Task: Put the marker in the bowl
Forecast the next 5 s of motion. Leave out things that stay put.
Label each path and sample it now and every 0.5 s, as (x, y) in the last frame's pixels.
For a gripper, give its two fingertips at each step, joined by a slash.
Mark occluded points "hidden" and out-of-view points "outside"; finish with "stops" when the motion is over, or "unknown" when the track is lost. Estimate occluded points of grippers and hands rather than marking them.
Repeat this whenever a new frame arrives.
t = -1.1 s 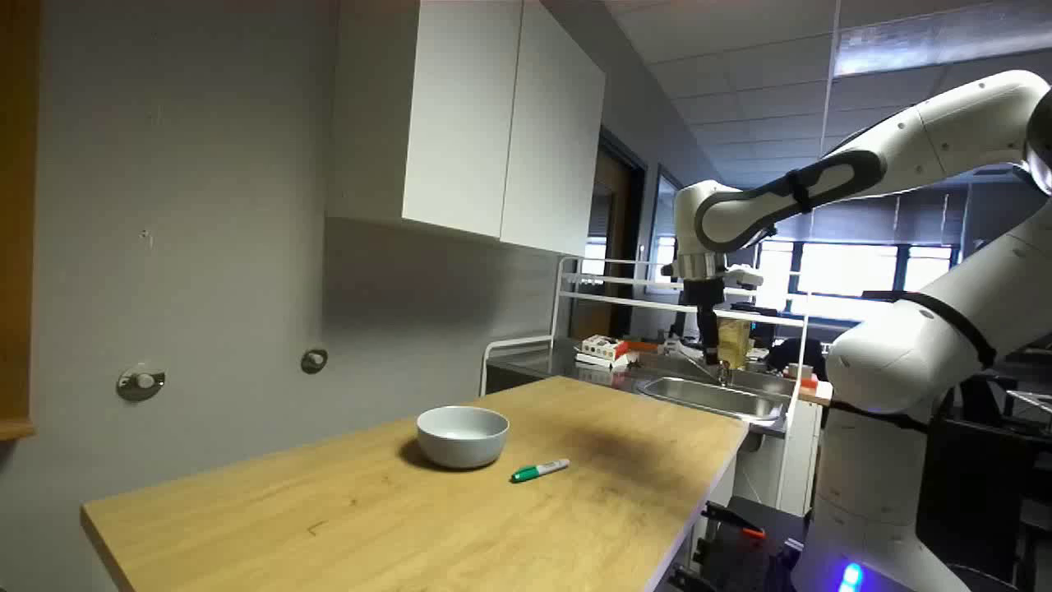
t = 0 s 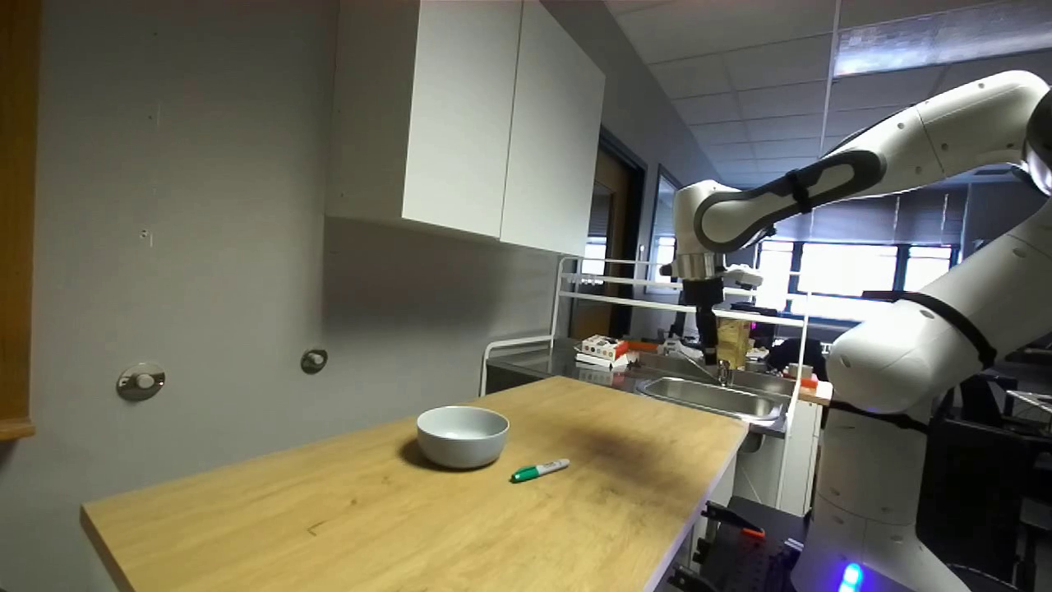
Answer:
gripper: (707, 350)/(711, 363) (673, 354)/(682, 370) (625, 361)/(642, 379) (576, 369)/(602, 386) (551, 388)/(583, 398) (543, 405)/(574, 411) (541, 418)/(567, 426) (536, 442)/(557, 449) (536, 457)/(556, 463) (537, 460)/(547, 463) (533, 455)/(537, 457)

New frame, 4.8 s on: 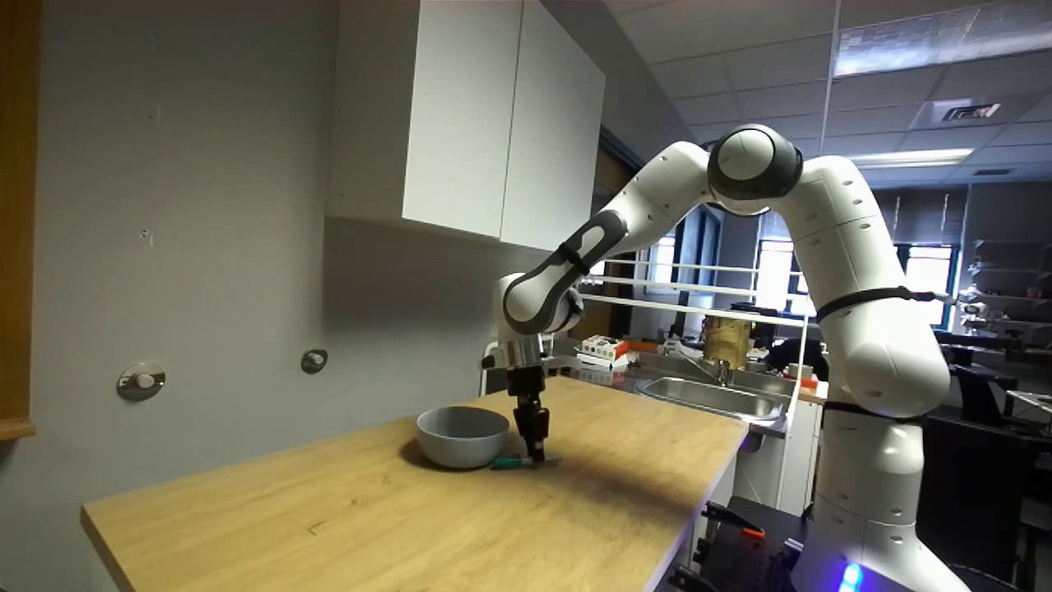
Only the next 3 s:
green-capped marker: (524, 462) (527, 451) (539, 439) (523, 417) (506, 395) (493, 394) (486, 407)
gripper: (535, 457)/(540, 459) (534, 448)/(538, 450) (546, 437)/(551, 438) (540, 418)/(545, 420) (516, 389)/(520, 391) (500, 391)/(504, 392) (493, 406)/(497, 407)

